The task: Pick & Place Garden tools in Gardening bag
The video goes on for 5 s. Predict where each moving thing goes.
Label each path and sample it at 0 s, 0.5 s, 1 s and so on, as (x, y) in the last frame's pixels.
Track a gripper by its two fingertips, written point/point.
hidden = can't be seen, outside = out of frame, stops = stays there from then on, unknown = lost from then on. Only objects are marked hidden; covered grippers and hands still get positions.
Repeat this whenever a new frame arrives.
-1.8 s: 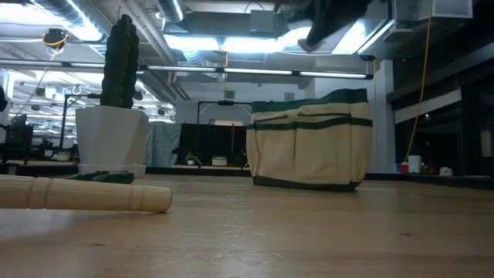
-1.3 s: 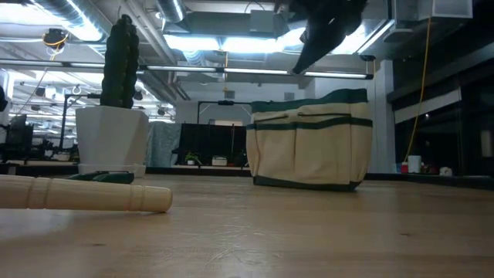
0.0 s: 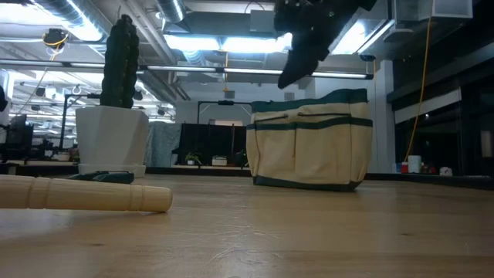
right gripper: (280, 87)/(280, 83) (249, 46)/(248, 35) (240, 29)/(240, 15) (226, 23)/(225, 8) (205, 31)/(198, 17) (175, 40)/(161, 26) (114, 57)/(89, 34) (65, 112)/(69, 86) (48, 187)/(101, 166) (52, 201)/(93, 185) (57, 215)/(85, 205)

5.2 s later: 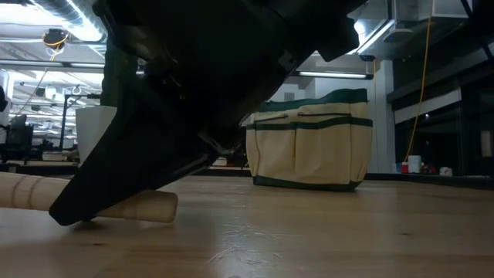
wooden-handled hand rake: (77, 198) (77, 208) (77, 96) (100, 87) (123, 79) (184, 54) (249, 49) (283, 54) (296, 66) (287, 88) (290, 100)
right gripper: (59, 220)/(82, 212) (22, 236)/(56, 227) (23, 90)/(62, 117) (90, 90)/(113, 106) (157, 90)/(165, 94) (205, 62)/(212, 67) (258, 54)/(264, 59) (285, 58)/(291, 63) (295, 69)/(301, 74) (292, 91)/(299, 95) (293, 104)/(299, 107)

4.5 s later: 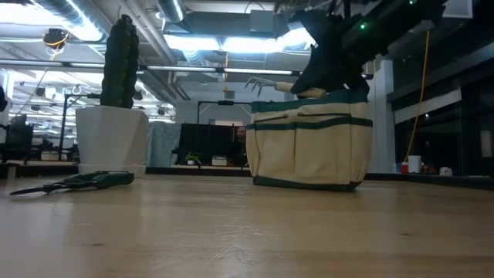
wooden-handled hand rake: (287, 88) (290, 100) hidden hidden hidden hidden hidden hidden hidden hidden hidden
right gripper: (292, 91)/(299, 95) (293, 104)/(299, 107) (297, 106)/(303, 108) (301, 108)/(307, 110) (303, 109)/(310, 111) (304, 105)/(310, 107) (304, 100)/(310, 103) (306, 98)/(312, 101) (307, 95)/(313, 99) (301, 93)/(308, 96) (301, 93)/(308, 96)

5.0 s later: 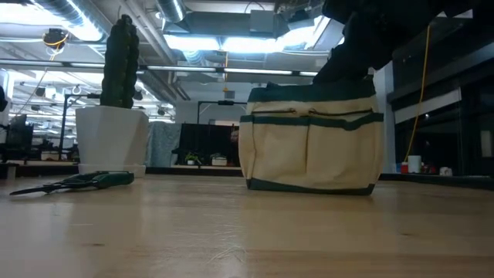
right gripper: (301, 93)/(308, 96) (301, 93)/(308, 96) (301, 92)/(308, 96) (301, 88)/(311, 94) (297, 74)/(306, 76) (278, 25)/(278, 5) (253, 24)/(248, 4) (235, 18)/(228, 2) (243, 2)/(247, 0) outside outside

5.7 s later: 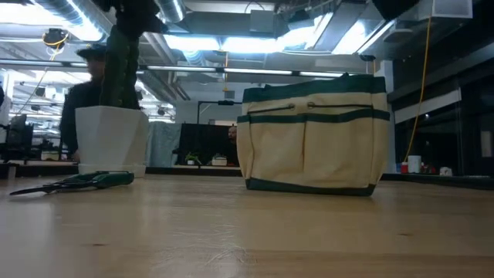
green pruning shears: (79, 182) (79, 182) (79, 182) (84, 181) (88, 181) (98, 175) (125, 137) (140, 88) (157, 40) (178, 8) (200, 10)
right gripper: outside outside outside outside outside outside outside outside (399, 88)/(398, 69) (389, 102)/(390, 85) (390, 107)/(391, 91)
left gripper: (133, 39)/(164, 30) (123, 74)/(145, 57) (101, 148)/(110, 134) (102, 162)/(110, 151) (103, 176)/(109, 168) (111, 181)/(115, 176) (138, 140)/(141, 135) (150, 86)/(151, 80) (157, 56)/(158, 51) outside outside

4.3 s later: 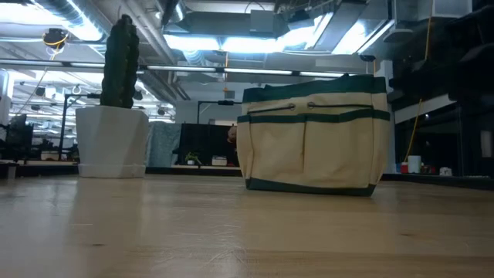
green pruning shears: (169, 8) (191, 9) hidden hidden hidden (176, 26) (206, 18) (259, 12) (300, 21) (319, 30) hidden
left gripper: outside outside outside outside outside (173, 28)/(179, 22) outside outside (300, 13)/(304, 10) (316, 38)/(318, 33) (318, 55)/(306, 40)

